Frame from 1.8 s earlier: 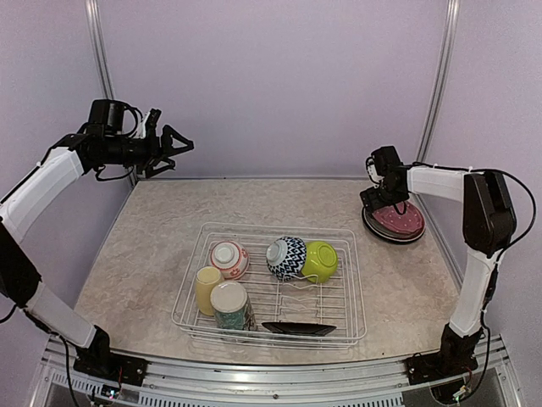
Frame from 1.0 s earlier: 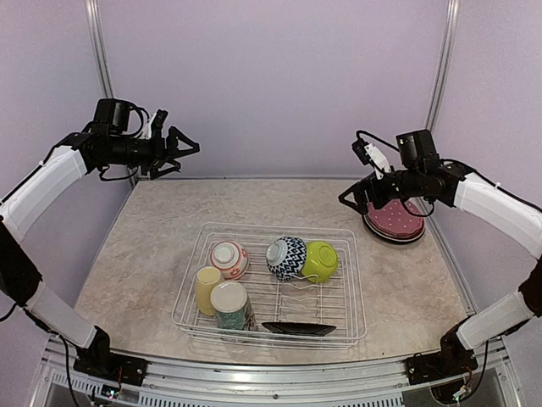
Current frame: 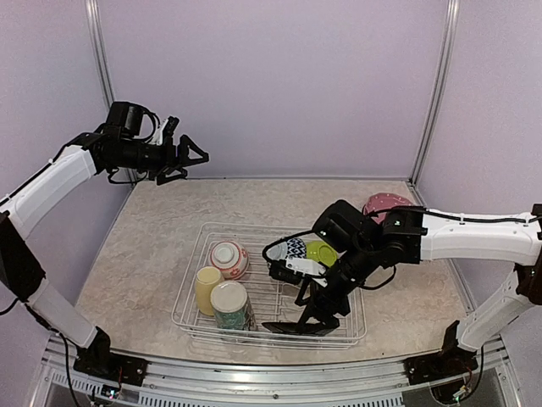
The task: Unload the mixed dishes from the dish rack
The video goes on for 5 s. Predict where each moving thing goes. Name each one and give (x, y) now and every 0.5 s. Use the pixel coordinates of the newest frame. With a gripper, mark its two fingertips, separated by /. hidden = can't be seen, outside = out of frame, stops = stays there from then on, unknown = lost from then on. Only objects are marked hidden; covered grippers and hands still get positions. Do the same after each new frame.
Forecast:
dark red floral plate: (299, 328) (299, 328) (300, 326) (302, 322) (295, 295) (290, 258) (329, 201) (349, 186) (374, 185) (393, 211) (397, 214)
robot's left gripper: (187, 173)/(208, 159) (188, 172)/(208, 158) (190, 174)/(211, 161) (188, 175)/(210, 162) (187, 174)/(210, 162) (186, 174)/(209, 162) (178, 164)/(195, 141) (147, 139)/(150, 107) (142, 148)/(148, 120) (145, 164)/(155, 138) (150, 162)/(162, 139)
robot's right gripper: (297, 331)/(298, 305) (299, 337)/(299, 323) (297, 327)/(297, 325) (300, 321)/(300, 320) (299, 310)/(299, 308) (294, 259)/(294, 257) (335, 196)/(336, 195) (350, 173)/(351, 172) (366, 183)/(368, 182) (376, 205)/(377, 204) (382, 211)/(383, 210)

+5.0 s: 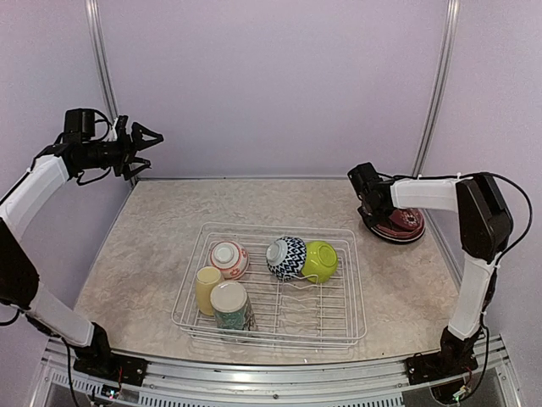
blue zigzag bowl with red interior: (286, 258) (286, 258) (286, 258) (286, 258) (286, 258) (285, 257) (283, 255) (282, 255) (282, 256) (281, 256) (273, 254)
robot's left gripper: (150, 162)/(162, 139) (157, 163)/(170, 141) (157, 164)/(170, 141) (162, 165)/(176, 143) (167, 167)/(182, 146) (167, 167)/(182, 146) stops
robot's right gripper: (382, 211)/(383, 210) (375, 214)/(386, 207) (363, 197)/(384, 190) (324, 204)/(344, 207) (288, 235)/(309, 241) (286, 253)/(307, 261) (278, 251)/(301, 260) (274, 254)/(301, 257) (271, 242)/(302, 239) (269, 249)/(299, 243) (263, 254)/(282, 250)

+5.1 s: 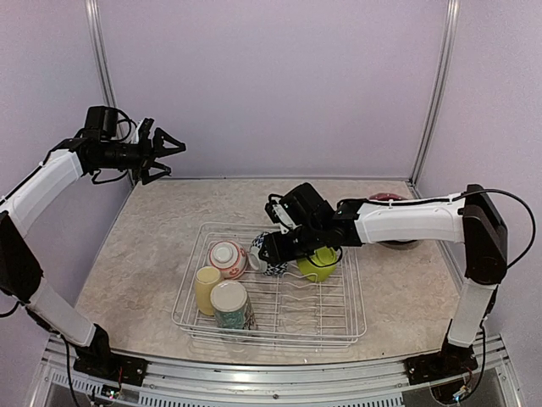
blue zigzag bowl with red interior: (269, 254) (269, 253) (265, 238) (290, 203) (399, 212) (411, 258) (411, 262) (409, 263) (405, 260) stops
robot's left gripper: (171, 170)/(185, 148) (171, 170)/(185, 149) (172, 172)/(186, 150) (168, 171)/(182, 148) (153, 153)/(161, 124) (115, 134)/(114, 101) (112, 132)/(110, 100) (118, 138)/(115, 105) (124, 139)/(120, 106) (122, 145)/(124, 115) (140, 158)/(150, 132)
robot's right gripper: (261, 255)/(277, 252) (254, 256)/(256, 256) (249, 242)/(251, 242) (268, 193)/(270, 193) (388, 216)/(390, 216) (393, 253)/(396, 253) (396, 260)/(399, 260) (389, 261)/(397, 262) (381, 259)/(403, 260) (381, 242)/(412, 242) (376, 233)/(406, 233)

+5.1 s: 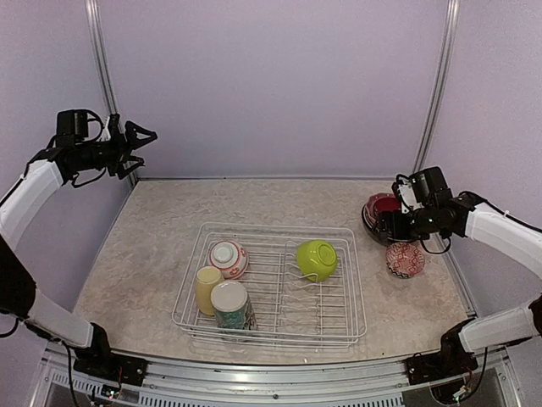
lime green bowl: (318, 261) (318, 261) (318, 261) (318, 261) (322, 261) (328, 261) (331, 261) (332, 261) (332, 260) (334, 258) (345, 243)
robot's left gripper: (143, 160)/(156, 136) (158, 165)/(177, 147) (163, 170)/(183, 152) (164, 170)/(183, 152) (166, 173)/(185, 154) (167, 174)/(186, 156) (169, 176)/(188, 158) (171, 177)/(190, 159) stops
robot's right gripper: (372, 230)/(402, 230) (319, 224)/(353, 223) (295, 254)/(326, 249) (297, 257)/(329, 251) (303, 261)/(336, 253) (312, 258)/(344, 250) (322, 253)/(351, 246) (334, 253)/(353, 247) (339, 249)/(347, 247) (347, 245)/(351, 244) (350, 232)/(353, 231)

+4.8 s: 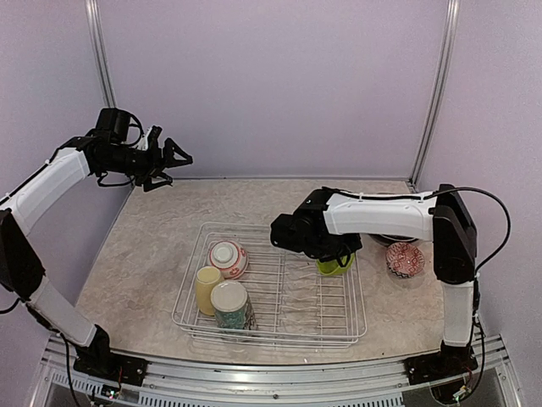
lime green bowl: (335, 257) (359, 226) (381, 214) (400, 229) (408, 243) (406, 252) (404, 256) stops
robot's left gripper: (172, 180)/(192, 161) (173, 182)/(193, 163) (174, 182)/(193, 164) (175, 183)/(194, 165) (175, 183)/(194, 165) (176, 183)/(195, 164) (181, 185)/(200, 166) (190, 186)/(212, 173) (223, 232)/(256, 236) (221, 272)/(262, 281) (216, 295)/(258, 305)
robot's right gripper: (348, 242)/(351, 241) (357, 208)/(360, 207) (414, 209)/(416, 209) (425, 240)/(426, 240) (421, 247)/(423, 247) (418, 254)/(423, 257) (417, 230)/(439, 239) (416, 232)/(433, 238) (388, 222)/(412, 225) (387, 218)/(411, 219) (388, 216)/(412, 217)

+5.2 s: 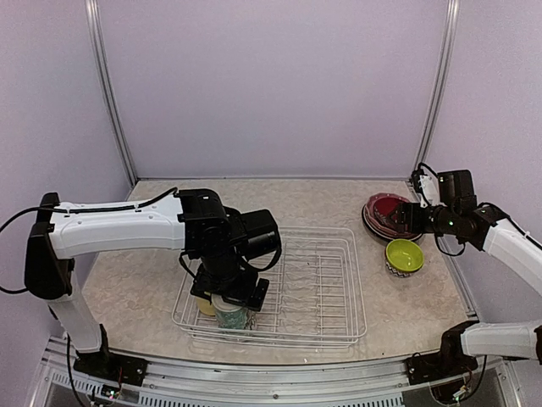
teal and cream patterned mug: (233, 307) (233, 307) (233, 271) (234, 215) (252, 185) (274, 181) (287, 183) (310, 184) (350, 181) (351, 202) (347, 209)
robot's left gripper: (215, 300)/(257, 310) (220, 301)/(252, 309) (221, 289)/(254, 296) (217, 229)/(243, 220) (230, 183)/(241, 162) (267, 192)/(276, 172) (274, 183)/(280, 163) (230, 174)/(242, 150) (194, 127)/(212, 110) (193, 155)/(215, 144) (193, 156)/(215, 146)
robot's right gripper: (387, 216)/(412, 217) (389, 215)/(414, 215) (389, 213)/(414, 213) (385, 209)/(409, 211) (316, 191)/(325, 199) (290, 176)/(291, 182) (295, 174)/(294, 175) (315, 182)/(317, 183) (344, 180)/(349, 179) (344, 211)/(348, 209) (336, 210)/(339, 208)

